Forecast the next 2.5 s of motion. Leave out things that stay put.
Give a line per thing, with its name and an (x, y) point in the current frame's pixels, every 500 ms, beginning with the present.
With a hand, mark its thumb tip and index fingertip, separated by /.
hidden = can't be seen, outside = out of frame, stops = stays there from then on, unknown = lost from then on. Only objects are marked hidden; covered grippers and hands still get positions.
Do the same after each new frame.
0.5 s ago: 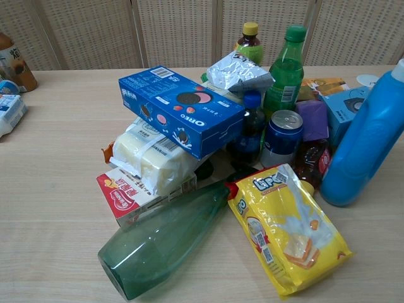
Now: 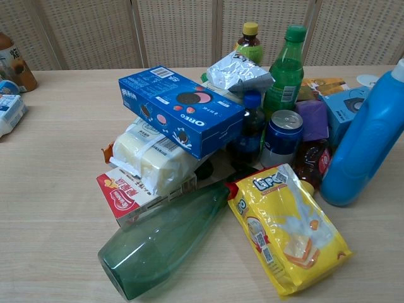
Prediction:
blue Oreo box: (181, 110) (181, 110) (199, 108) (217, 111) (220, 61) hidden
long white plastic-wrapped pack: (177, 136) (177, 136) (179, 136) (187, 136) (172, 137) (172, 132)
silver foil snack bag: (239, 73) (239, 73) (239, 73) (242, 71) (253, 66) (242, 74)
five-fingered robot hand: outside (76, 74)/(116, 11) (151, 112)/(197, 62) (169, 116)/(208, 68) (164, 66)/(203, 9) outside

